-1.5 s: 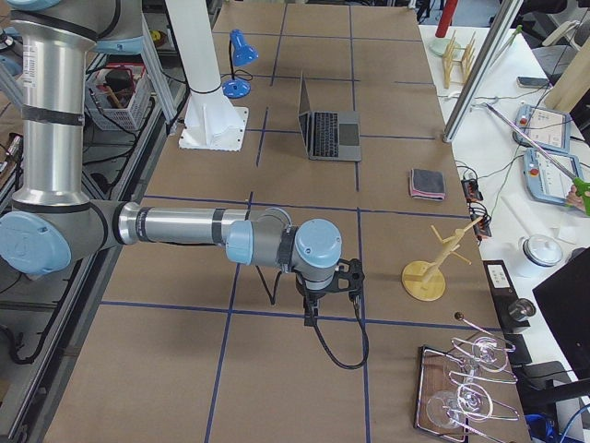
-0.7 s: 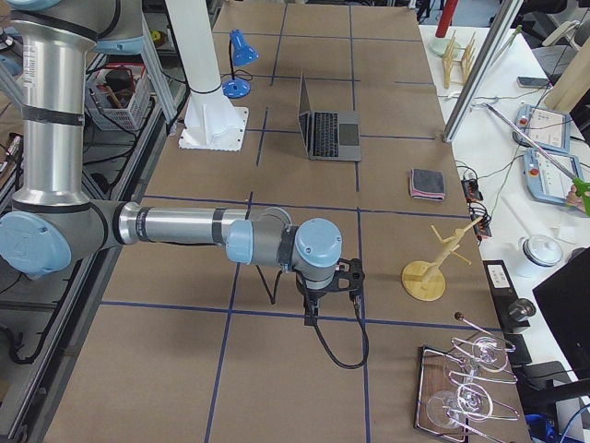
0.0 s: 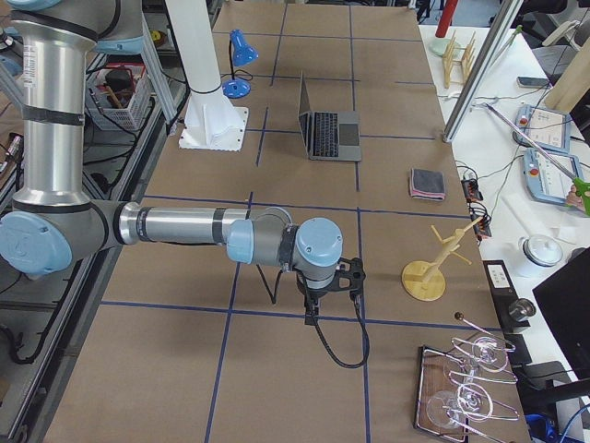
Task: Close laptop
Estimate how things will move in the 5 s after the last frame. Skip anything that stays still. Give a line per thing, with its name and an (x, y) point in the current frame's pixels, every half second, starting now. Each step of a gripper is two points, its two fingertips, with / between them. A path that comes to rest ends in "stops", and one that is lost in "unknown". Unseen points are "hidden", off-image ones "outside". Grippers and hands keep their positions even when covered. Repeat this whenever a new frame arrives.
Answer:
robot's left gripper: outside outside outside outside outside/(335, 2) (325, 11)/(329, 15) (309, 27)/(313, 30) (291, 46)/(292, 47) (282, 60)/(282, 60) (282, 81)/(282, 81) (284, 90)/(284, 90)
robot's right gripper: (312, 282)/(311, 316) (314, 280)/(312, 314) (315, 277)/(314, 310) (316, 273)/(316, 307) (323, 258)/(324, 291) (337, 212)/(336, 243) (322, 154)/(320, 175) (297, 139)/(297, 140) (279, 130)/(279, 130) (276, 128)/(276, 128) (287, 130)/(287, 130)

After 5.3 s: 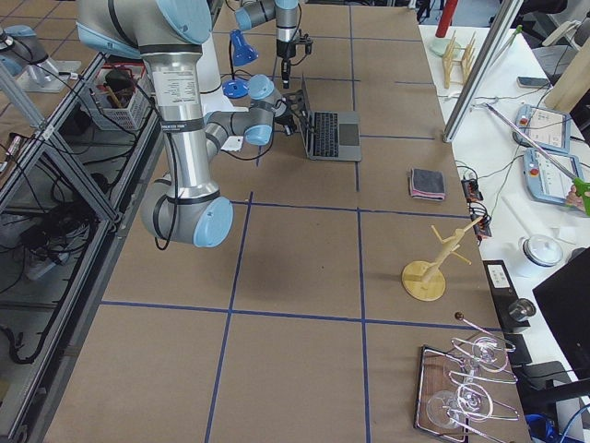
grey laptop: (325, 128) (328, 128) (331, 129) (333, 130) (334, 131) stops
robot's left gripper: (289, 89)/(289, 89) (308, 83)/(308, 83) (325, 88)/(325, 88) (335, 92)/(335, 93) (344, 99)/(344, 99) (349, 107)/(349, 108) (351, 113)/(351, 113) (350, 114)/(350, 115) (351, 114)/(351, 114) (356, 90)/(358, 94) (360, 47)/(362, 55)
robot's right gripper: (295, 129)/(295, 129) (310, 126)/(310, 126) (322, 127)/(322, 127) (335, 130)/(335, 130) (344, 135)/(344, 135) (352, 138)/(352, 138) (358, 136)/(358, 136) (361, 135)/(361, 135) (363, 134)/(363, 134) (366, 136)/(366, 145) (364, 162)/(369, 183)

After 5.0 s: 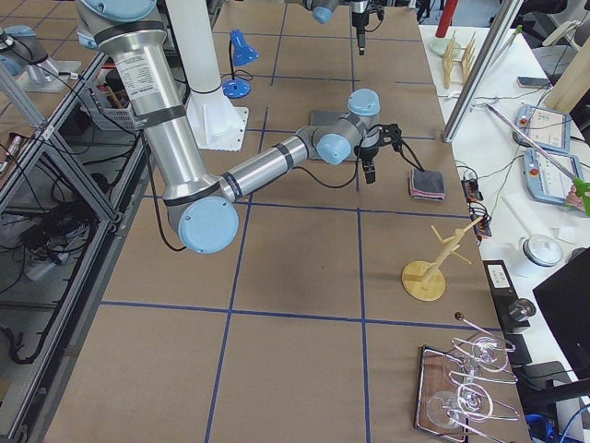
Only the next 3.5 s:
robot's left gripper: (360, 48)/(362, 56) (355, 9)/(354, 19) outside outside stops
robot's right gripper: (365, 161)/(369, 182) (348, 226)/(358, 250) (329, 266)/(334, 298) (317, 275)/(319, 308) (312, 271)/(310, 305) (312, 276)/(309, 310) stops

